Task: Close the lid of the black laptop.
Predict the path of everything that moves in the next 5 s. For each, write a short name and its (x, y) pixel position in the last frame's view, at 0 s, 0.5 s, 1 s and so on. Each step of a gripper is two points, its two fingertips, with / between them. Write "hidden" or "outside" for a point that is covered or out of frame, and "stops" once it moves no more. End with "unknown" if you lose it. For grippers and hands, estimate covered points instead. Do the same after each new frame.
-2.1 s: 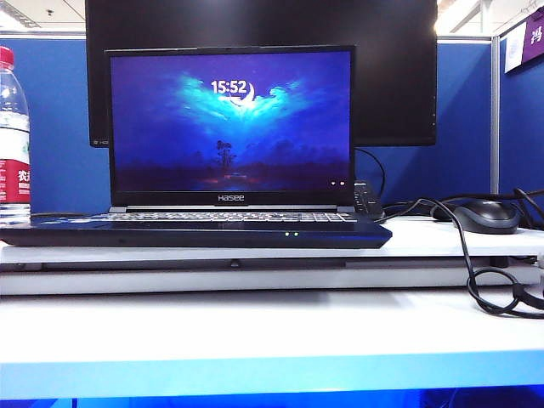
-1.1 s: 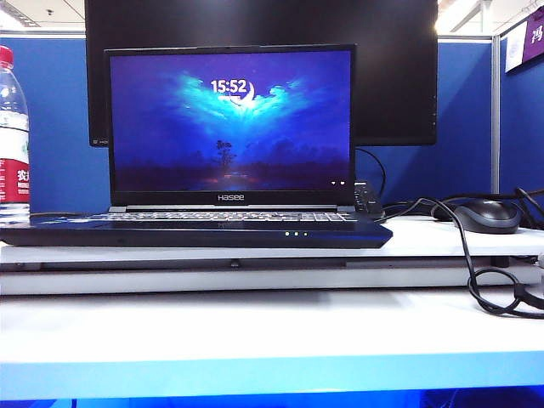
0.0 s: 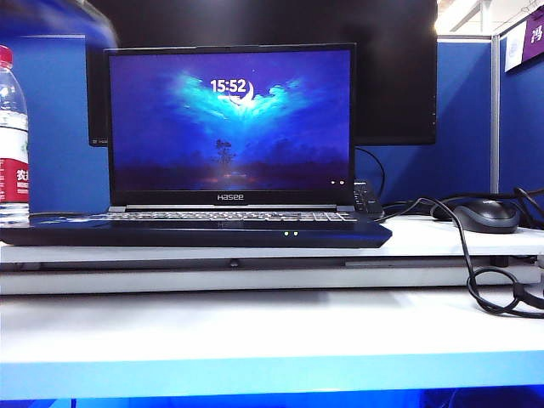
black laptop: (221, 150) (221, 150) (221, 150) (221, 150) (221, 150) (220, 147) (218, 145) (215, 144) (212, 153) (209, 160) (208, 166)
robot's left gripper: (106, 38)/(107, 34) (181, 189)/(182, 188) (173, 235)/(173, 235) (185, 262)/(185, 262) (173, 282)/(173, 281) (171, 283)/(171, 283) (174, 280)/(174, 280) (186, 274)/(186, 274) (193, 271)/(193, 271) (196, 270)/(196, 270) (270, 196)/(270, 196)
robot's right gripper: outside (393, 39)/(393, 39) (380, 79)/(380, 79) (355, 74)/(355, 74) (347, 75)/(347, 75) (345, 79)/(345, 79) (344, 79)/(344, 79) (326, 75)/(326, 75) (313, 95)/(313, 95) (312, 104)/(312, 104) (311, 104)/(311, 104)

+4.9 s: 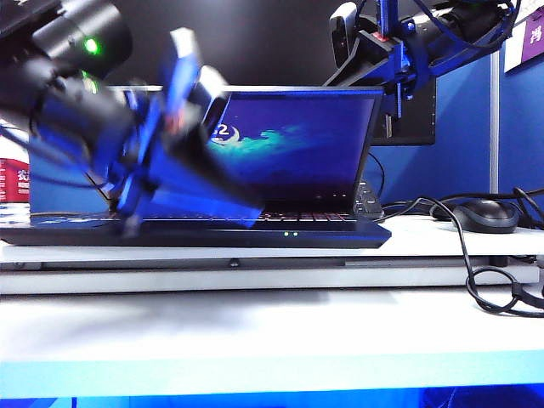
black laptop: (208, 166) (208, 166) (208, 166) (207, 174) (205, 183) (202, 199) (200, 216) (198, 223) (197, 229) stops
robot's left gripper: (260, 219)/(260, 218) (271, 29)/(270, 28) outside (170, 82)/(170, 82) (147, 130)/(147, 130) (137, 154)/(138, 154) (125, 197)/(125, 197) (150, 57)/(150, 57) outside outside outside
robot's right gripper: (311, 104)/(311, 104) (311, 104)/(311, 104) (310, 104)/(310, 104) (311, 106)/(311, 106) (310, 113)/(310, 113) (321, 155)/(321, 155) (329, 181)/(329, 181) (326, 87)/(326, 87) outside outside outside

